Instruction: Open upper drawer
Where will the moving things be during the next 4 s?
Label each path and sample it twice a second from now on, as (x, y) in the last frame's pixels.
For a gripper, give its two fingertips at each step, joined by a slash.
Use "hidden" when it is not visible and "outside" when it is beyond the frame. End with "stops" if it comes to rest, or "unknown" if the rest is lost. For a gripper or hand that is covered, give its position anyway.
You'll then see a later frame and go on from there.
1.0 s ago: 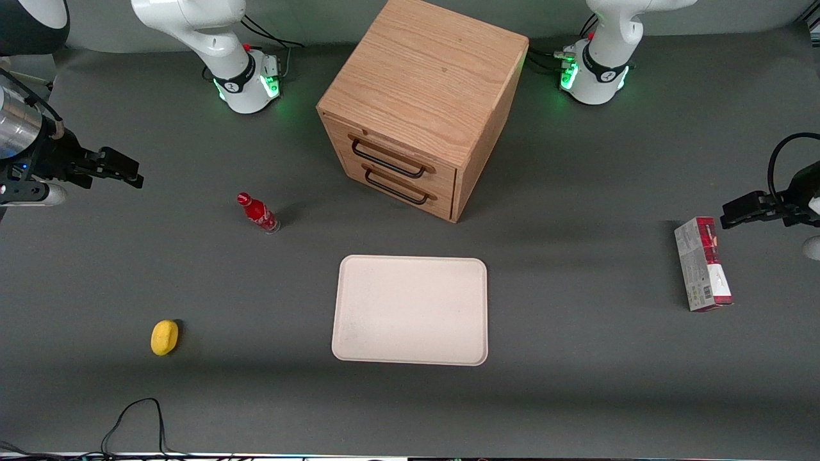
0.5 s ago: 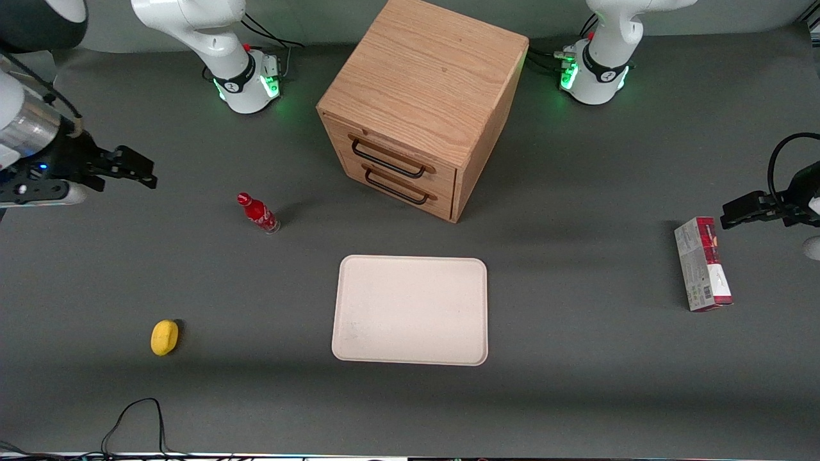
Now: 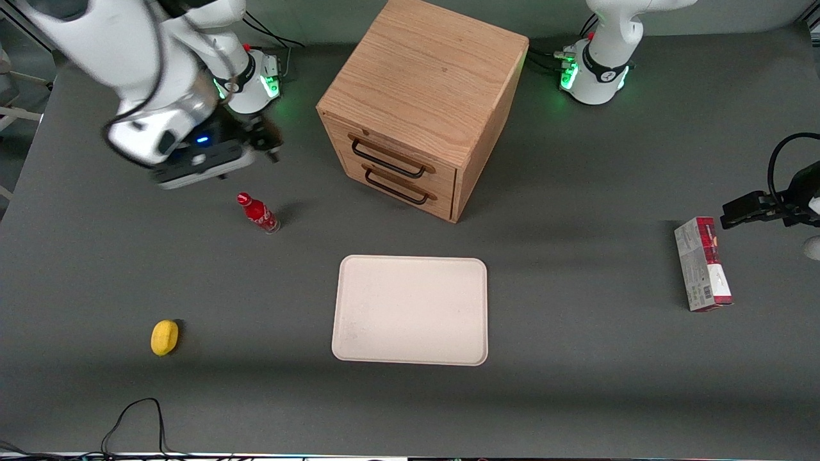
wooden upper drawer with black handle: (422, 104) (422, 104) (422, 104) (422, 104) (421, 104) (413, 118) (387, 165) (369, 197) (364, 205)
gripper: (223, 175)/(271, 160) (318, 145)/(352, 110) (348, 171)/(370, 133) (364, 184)/(384, 148) (363, 196)/(382, 162) (356, 214)/(375, 179) (312, 262)/(331, 225) (282, 295)/(305, 258) (230, 301)/(262, 261)

